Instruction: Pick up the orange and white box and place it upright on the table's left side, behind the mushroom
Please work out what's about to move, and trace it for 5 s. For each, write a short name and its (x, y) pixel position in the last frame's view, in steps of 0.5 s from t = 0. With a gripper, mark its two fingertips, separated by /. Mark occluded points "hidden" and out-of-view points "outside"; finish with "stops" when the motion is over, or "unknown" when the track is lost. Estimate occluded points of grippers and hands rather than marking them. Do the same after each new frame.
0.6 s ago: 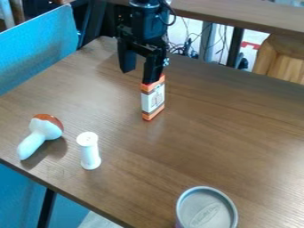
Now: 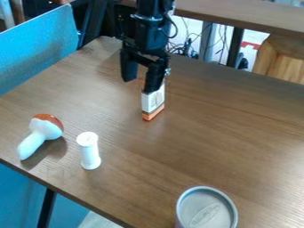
orange and white box: (153, 97) (154, 98) (155, 99) (137, 82) (79, 58) (42, 62) (36, 80) (34, 88) stops
black robot gripper: (130, 79)/(152, 91) (138, 85)/(155, 93) (146, 91)/(158, 96) (127, 75)/(139, 80) (68, 50)/(81, 55) (32, 55)/(44, 58) (26, 73)/(38, 77) (22, 81)/(36, 85) (16, 82)/(36, 88) (21, 74)/(46, 84) (35, 63)/(60, 78)

